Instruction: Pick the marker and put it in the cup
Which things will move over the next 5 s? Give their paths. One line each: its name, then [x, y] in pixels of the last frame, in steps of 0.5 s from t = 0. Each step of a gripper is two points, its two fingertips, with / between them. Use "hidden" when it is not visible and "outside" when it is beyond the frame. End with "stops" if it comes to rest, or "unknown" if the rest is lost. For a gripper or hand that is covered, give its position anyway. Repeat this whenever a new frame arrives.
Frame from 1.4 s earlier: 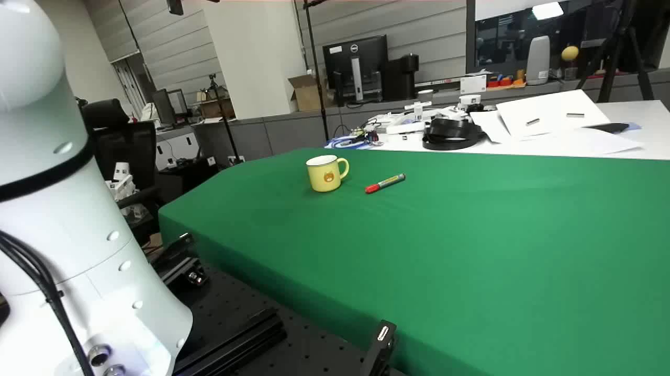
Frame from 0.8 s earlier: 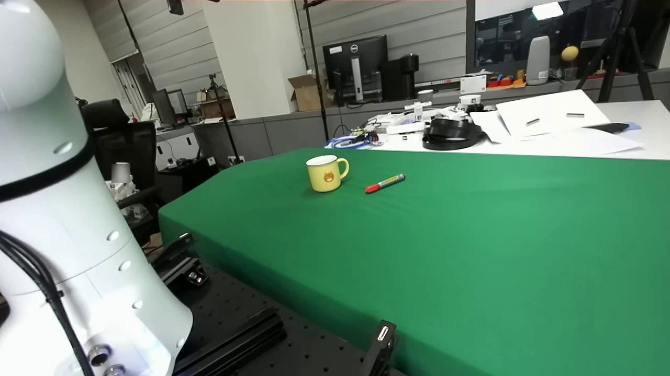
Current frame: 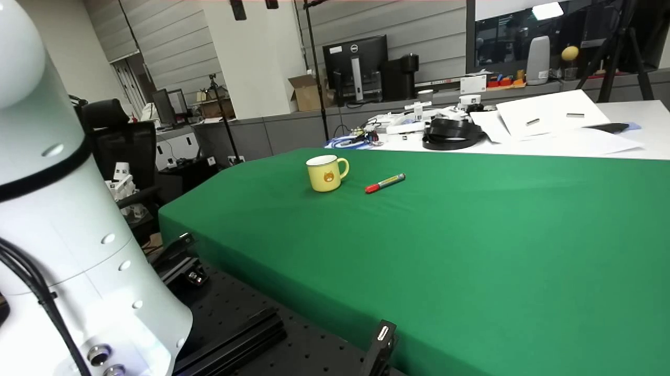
gripper: [273, 8]/[243, 19] [343, 43]/[322, 46] [382, 64]/[366, 65] [411, 85]/[394, 88] [413, 90]/[396, 92] [412, 93]/[395, 95] [397, 116]/[380, 115] [395, 144]/[379, 139] [382, 161]/[367, 154] [380, 169]/[364, 161] [388, 171]/[371, 163]

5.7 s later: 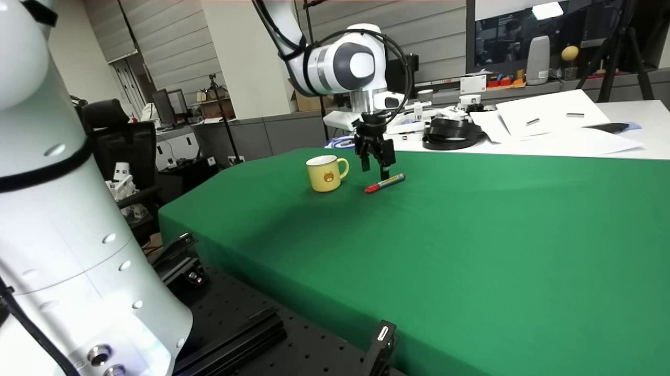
gripper: [385, 178]/[367, 170] [382, 182]/[364, 174] [379, 186]/[364, 179] [374, 187]/[368, 184] [372, 183]/[372, 183] [382, 181]/[377, 179] [385, 184]/[371, 180] [380, 187]/[369, 184] [377, 187]/[374, 186] stops

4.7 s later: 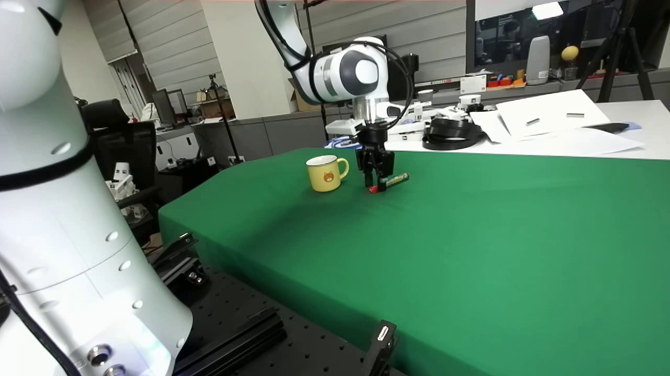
marker with red cap: [389, 183] [391, 182] [399, 169] [378, 158] [353, 145] [342, 140] [341, 138] [339, 137] [339, 137] [337, 139] [331, 139]
gripper: [383, 190]/[370, 186] [379, 190]/[375, 188] [384, 175]/[381, 174] [365, 157]/[362, 157] [336, 138]/[335, 138] [326, 129]/[325, 130] [325, 126]/[324, 127] [325, 124]/[323, 125] [324, 125]/[323, 125] [324, 125]/[323, 126] [317, 131]/[316, 131]

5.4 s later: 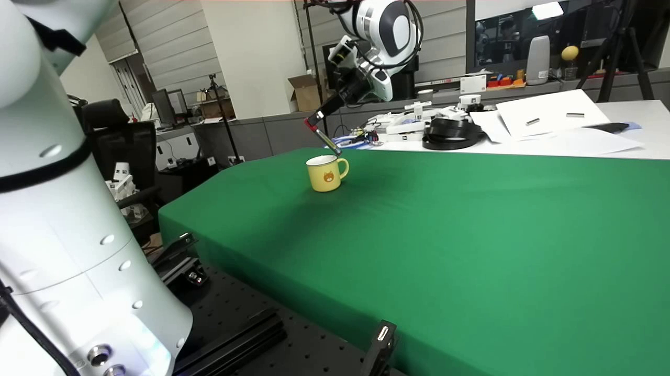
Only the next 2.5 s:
marker with red cap: [322, 138] [314, 138] [306, 140] [309, 153] [318, 170] [318, 170]
gripper: [310, 125]/[309, 126] [301, 119]/[300, 119] [295, 128]/[294, 128] [298, 140]/[297, 139] [301, 131]/[298, 130] [304, 111]/[298, 111]

